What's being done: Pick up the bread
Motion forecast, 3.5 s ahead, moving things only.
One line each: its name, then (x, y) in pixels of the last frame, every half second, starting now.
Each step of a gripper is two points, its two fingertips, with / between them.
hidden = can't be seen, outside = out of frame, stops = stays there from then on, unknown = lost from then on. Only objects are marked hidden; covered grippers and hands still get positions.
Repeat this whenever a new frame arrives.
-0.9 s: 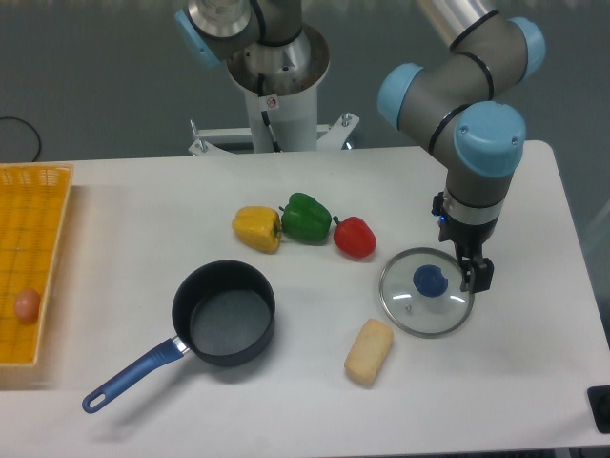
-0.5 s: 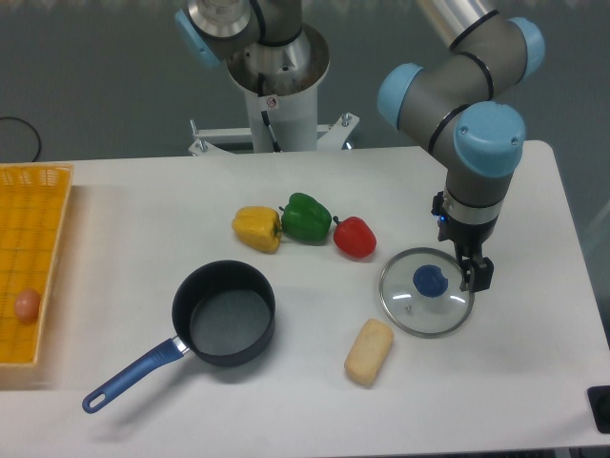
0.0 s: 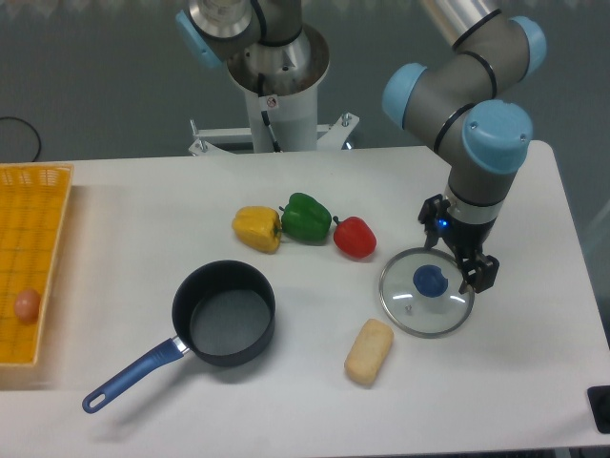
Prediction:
tan bread loaf: (369, 352) (369, 352) (369, 352) (369, 352) (369, 352) (368, 354) (372, 351) (390, 323)
gripper: (465, 289)/(433, 248) (439, 302)/(394, 270) (417, 332)/(370, 308) (403, 343)/(357, 321) (397, 346)/(353, 324) (381, 342)/(365, 334) (384, 340)/(373, 334) (405, 315)/(395, 308)

